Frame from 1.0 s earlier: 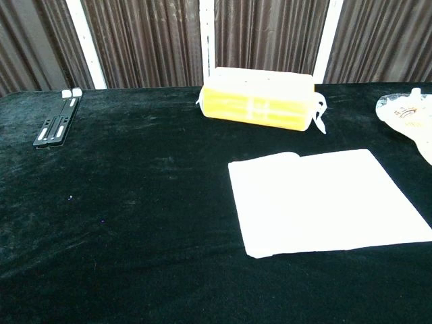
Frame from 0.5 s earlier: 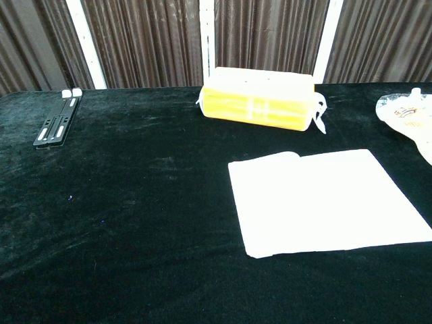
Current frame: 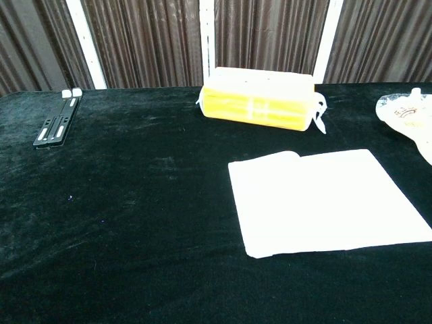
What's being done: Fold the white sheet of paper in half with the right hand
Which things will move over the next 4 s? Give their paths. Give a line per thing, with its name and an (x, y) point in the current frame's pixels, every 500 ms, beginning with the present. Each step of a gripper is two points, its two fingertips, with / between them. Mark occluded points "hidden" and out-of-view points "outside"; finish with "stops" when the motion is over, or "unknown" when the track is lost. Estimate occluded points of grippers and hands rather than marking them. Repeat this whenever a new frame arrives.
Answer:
white paper booklet: (321, 202) (321, 202) (321, 202) (321, 202) (321, 202) (321, 197) (323, 178) (343, 172) (355, 178)
orange-tipped gripper: outside (342, 115)/(377, 195) (309, 147)/(339, 225) (296, 167)/(321, 245) (294, 178)/(316, 257) (291, 178)/(306, 250) (298, 148)/(306, 209) (336, 120)/(338, 187) (382, 97)/(377, 162)

